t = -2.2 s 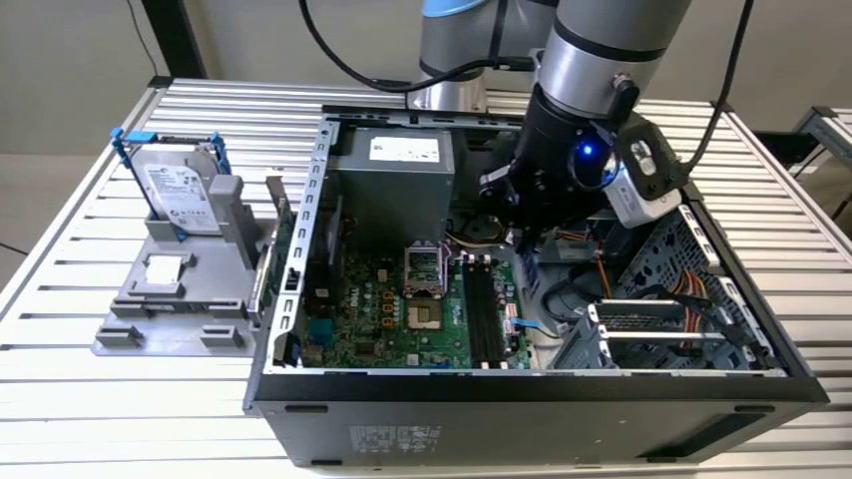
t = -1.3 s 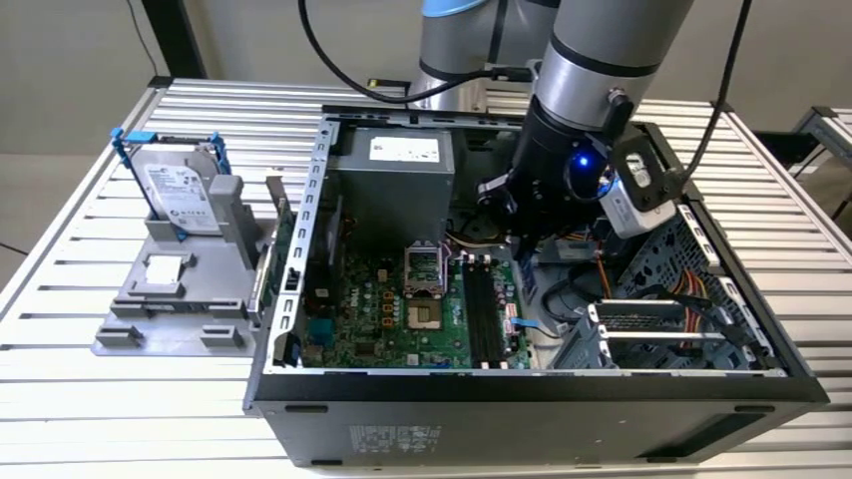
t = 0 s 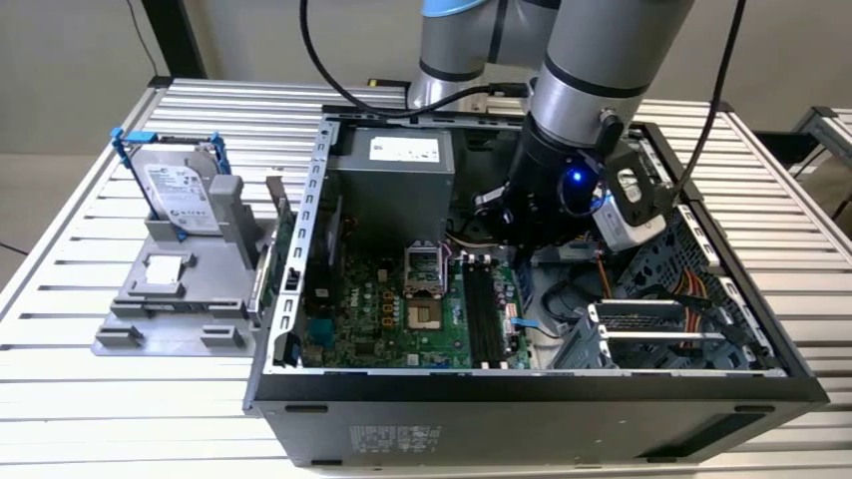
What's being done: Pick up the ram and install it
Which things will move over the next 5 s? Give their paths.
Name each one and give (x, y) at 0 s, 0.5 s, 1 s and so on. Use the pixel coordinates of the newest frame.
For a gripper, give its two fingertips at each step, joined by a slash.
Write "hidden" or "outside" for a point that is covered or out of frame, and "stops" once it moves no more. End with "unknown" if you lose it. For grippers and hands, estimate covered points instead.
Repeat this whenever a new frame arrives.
RAM stick: (522, 273) (519, 278) (517, 283) (516, 287) (515, 291) (515, 296) (514, 300) (514, 300) (513, 302) stops
gripper: (517, 264)/(517, 264) (516, 268)/(516, 268) (514, 273)/(514, 273) (513, 277)/(513, 277) (512, 281)/(512, 281) (511, 286)/(511, 286) (511, 288)/(511, 288) (511, 289)/(511, 289) (511, 293)/(511, 293) stops

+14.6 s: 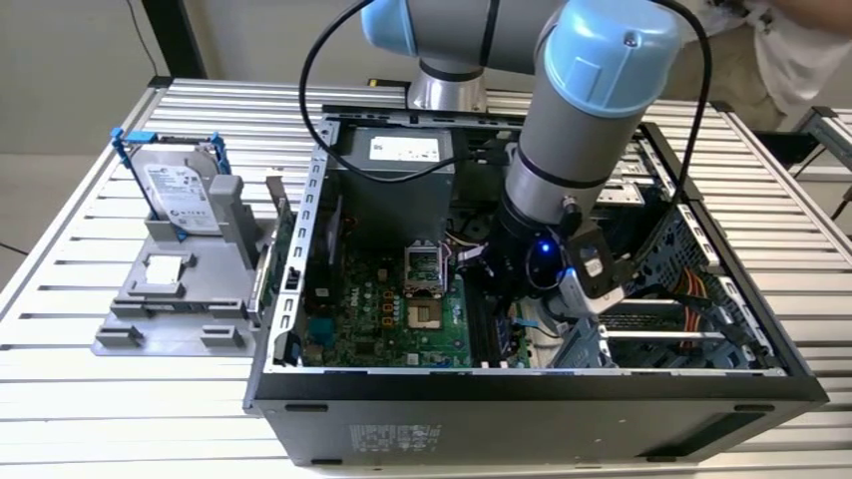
gripper: (499, 310)/(499, 310) (498, 310)/(498, 310) (498, 310)/(498, 310) (537, 306)/(465, 302) (538, 304)/(465, 301) (541, 297)/(466, 293) (545, 289)/(469, 285) (546, 286)/(469, 282) (505, 291)/(505, 291) stops

